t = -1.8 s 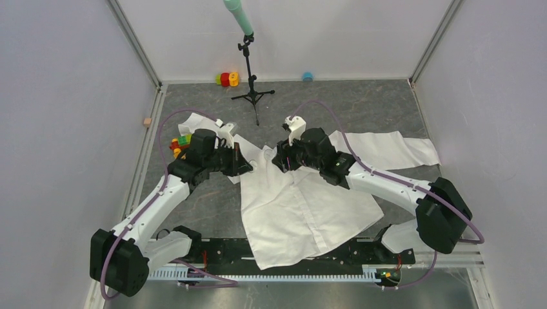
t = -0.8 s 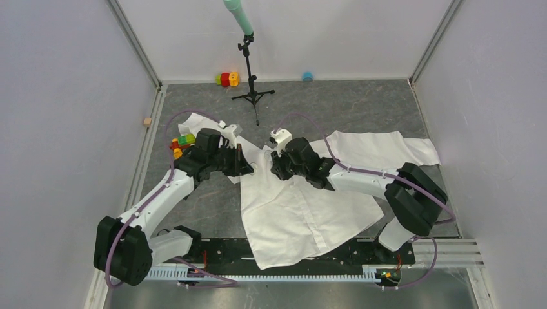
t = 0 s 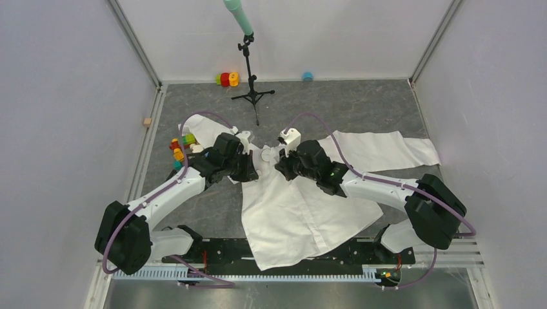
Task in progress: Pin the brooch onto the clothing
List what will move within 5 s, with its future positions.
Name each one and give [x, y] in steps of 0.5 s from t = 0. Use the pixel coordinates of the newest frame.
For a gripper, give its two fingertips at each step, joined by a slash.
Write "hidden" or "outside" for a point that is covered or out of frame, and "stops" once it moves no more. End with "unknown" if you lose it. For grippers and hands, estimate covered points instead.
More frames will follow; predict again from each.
robot's right gripper: [276, 166]/[276, 166] [271, 172]/[271, 172] [269, 176]/[269, 176] [268, 177]/[268, 177] [268, 177]/[268, 177] [268, 177]/[268, 177] [267, 179]/[267, 179] [267, 179]/[267, 179] [268, 180]/[268, 180] [269, 178]/[279, 168] [278, 158]/[291, 140]

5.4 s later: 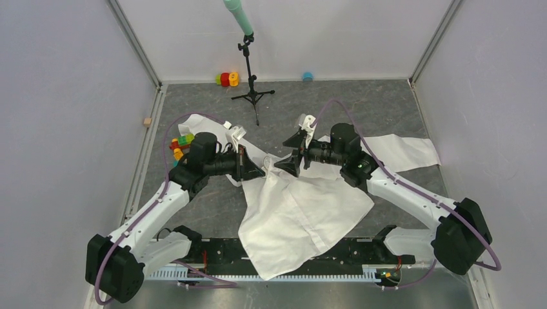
robot's right gripper: [275, 164]/[282, 144] [277, 170]/[278, 168] [278, 171]/[278, 171] [276, 171]/[276, 171] [273, 171]/[273, 171] [281, 171]/[291, 148] [268, 172]/[266, 142] [269, 184]/[264, 166] [267, 184]/[263, 170] [266, 178]/[265, 175] [264, 176]/[264, 175]

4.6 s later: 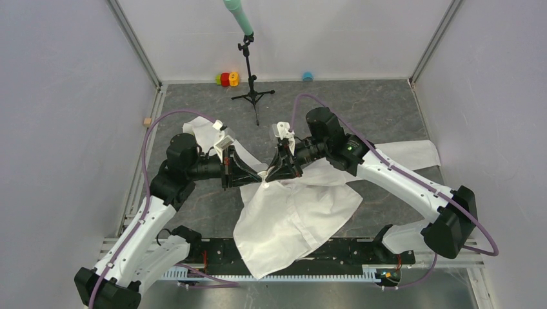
round gold brooch: [263, 175] [262, 174] [261, 176] [259, 175] [258, 174] [257, 172] hidden hidden [263, 165] [256, 188] [255, 201]
robot's left gripper: [262, 178]/[262, 178] [262, 178]/[262, 178] [262, 179]/[262, 179] [261, 179]/[261, 179] [259, 177]/[259, 177] [258, 176]/[258, 176] [259, 172]/[259, 172] [260, 171]/[260, 171] [261, 167]/[261, 167] [258, 169]/[265, 175] [231, 146]/[251, 145]
robot's right gripper: [266, 177]/[265, 175] [264, 176]/[264, 175] [264, 178]/[264, 177] [263, 178]/[263, 177] [262, 175]/[262, 175] [261, 173]/[262, 173] [261, 169]/[263, 167] [262, 167]/[267, 163] [266, 165]/[278, 155] [283, 153]/[300, 135] [307, 150]/[328, 139]

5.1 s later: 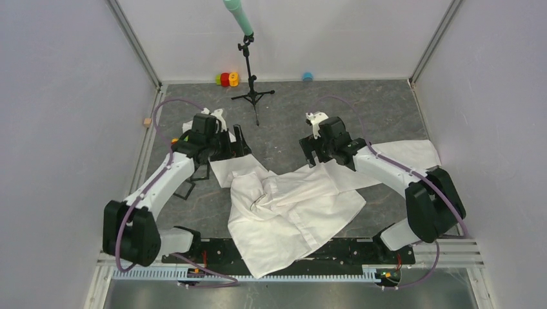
white shirt: [300, 198] [305, 191] [309, 184] [309, 161] [318, 129] [315, 128] [306, 140] [304, 145] [304, 146] [305, 148] [305, 154]
round gold brooch: [256, 202] [264, 190] [273, 178] [282, 140] [278, 126] [278, 126] [283, 129] stops
robot's left gripper: [230, 154]/[250, 151] [252, 168]/[266, 166] [253, 152]/[253, 152] [234, 99]/[234, 99] [192, 71]/[192, 71] [191, 44]/[191, 44] [234, 115]/[252, 112] [249, 130]/[267, 128] [254, 178]/[272, 177] [250, 193]/[268, 191] [247, 201]/[266, 199]
robot's right gripper: [308, 158]/[328, 148] [320, 170]/[327, 166] [346, 146]/[346, 146] [374, 103]/[374, 103] [438, 73]/[438, 73] [454, 49]/[454, 49] [352, 114]/[376, 109] [346, 120]/[369, 117] [343, 179]/[362, 179] [350, 192]/[351, 192] [354, 209]/[355, 209]

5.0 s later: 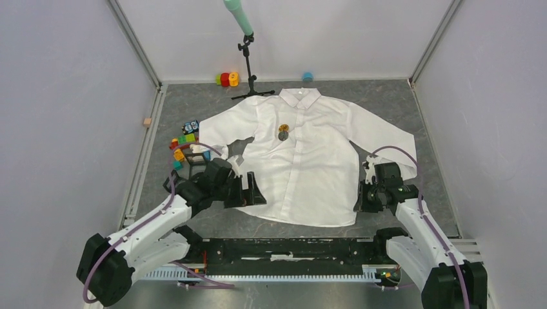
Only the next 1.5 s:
robot's left gripper: [247, 204]/[265, 201] [254, 191]/[273, 188] [243, 212]/[262, 209] [242, 169]/[261, 165]
robot's right gripper: [354, 208]/[354, 209] [361, 218]/[362, 218] [363, 218]/[367, 218] [356, 180]/[380, 181]

